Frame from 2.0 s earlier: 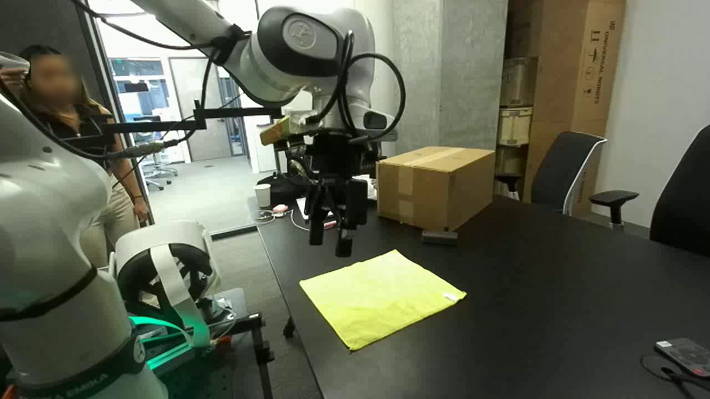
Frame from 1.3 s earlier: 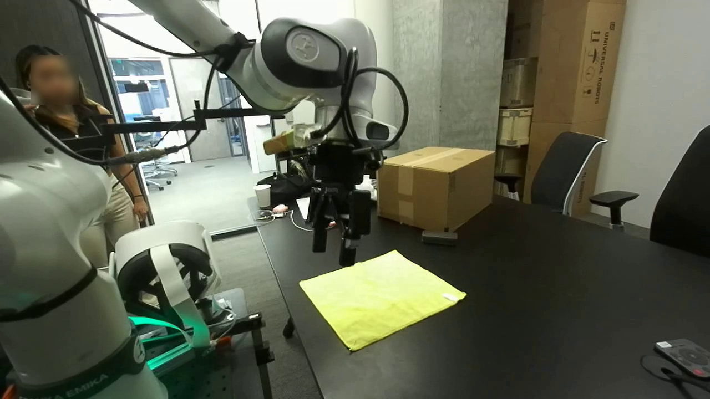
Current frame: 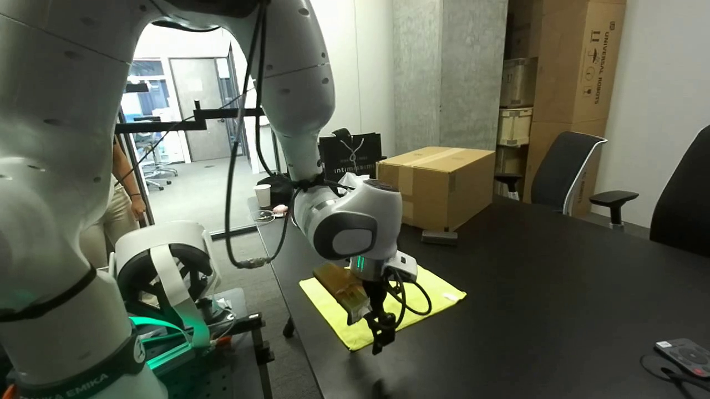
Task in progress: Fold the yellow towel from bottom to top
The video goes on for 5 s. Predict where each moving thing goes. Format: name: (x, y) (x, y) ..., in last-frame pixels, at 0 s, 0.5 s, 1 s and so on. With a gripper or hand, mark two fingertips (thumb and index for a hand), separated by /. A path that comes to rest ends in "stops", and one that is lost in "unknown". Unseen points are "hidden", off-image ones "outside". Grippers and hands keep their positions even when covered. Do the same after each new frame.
yellow towel: (379, 297) (379, 297) (380, 298) (380, 298) (380, 299) (379, 299) (379, 298) (383, 293) (389, 288) (392, 288) (399, 288)
gripper: (377, 351)/(352, 325) (379, 350)/(357, 323) (384, 360)/(364, 331) (383, 355)/(364, 331) (379, 348)/(364, 332) (370, 341)/(366, 337) (369, 336)/(365, 334) (379, 312)/(375, 310) (394, 284)/(391, 282) (403, 283)/(400, 281) (429, 276)/(427, 274)

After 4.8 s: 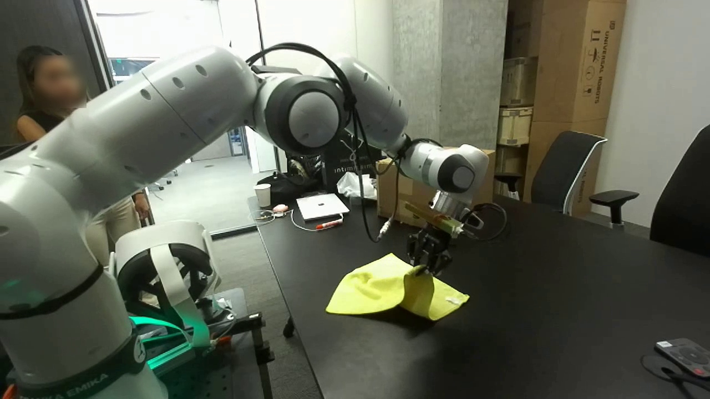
human hand on the right: (138, 215)/(144, 223) (138, 216)/(144, 223) (138, 215)/(144, 223) (142, 214)/(148, 221) (145, 209)/(150, 217) (121, 215)/(127, 222) (111, 215)/(117, 222) (113, 215)/(119, 221) (115, 214)/(121, 221) stops
gripper: (419, 280)/(416, 278) (436, 276)/(433, 274) (448, 280)/(433, 269) (440, 295)/(414, 278) (417, 296)/(389, 281) (388, 313)/(359, 297) (379, 334)/(344, 328) (388, 309)/(354, 314) (376, 284)/(347, 296) (361, 290)/(334, 302) (363, 300)/(335, 311)

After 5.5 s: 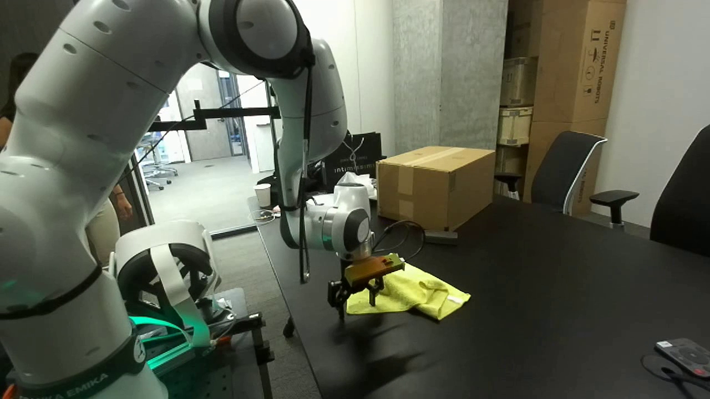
human hand on the left: outside outside outside outside outside (143, 136)/(151, 140) outside outside outside outside (62, 119)/(72, 122)
gripper: (371, 305)/(343, 316) (370, 307)/(348, 316) (364, 311)/(359, 313) (364, 309)/(361, 310) (377, 284)/(374, 285) (391, 250)/(388, 251) (388, 244)/(385, 245) (388, 247)/(386, 247) (403, 240)/(397, 242) (420, 239)/(399, 246) (446, 262)/(416, 268)

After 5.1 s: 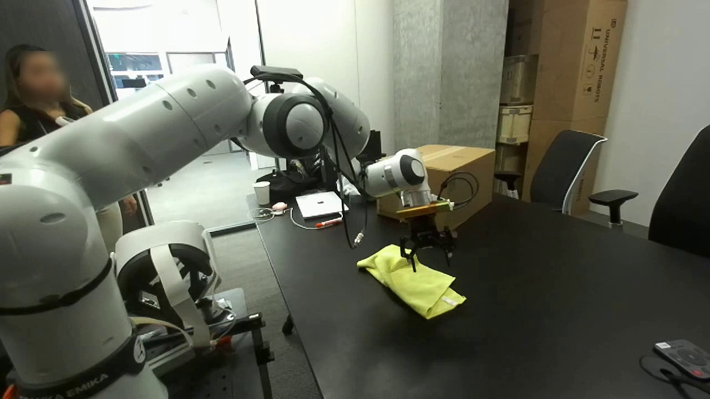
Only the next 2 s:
human hand on the right: (125, 207)/(130, 214) (122, 211)/(127, 218) (120, 214)/(125, 222) (113, 217)/(119, 225) (117, 221)/(122, 227)
gripper: (449, 266)/(418, 271) (450, 290)/(415, 290) (439, 302)/(405, 295) (415, 312)/(384, 301) (380, 325)/(352, 306)

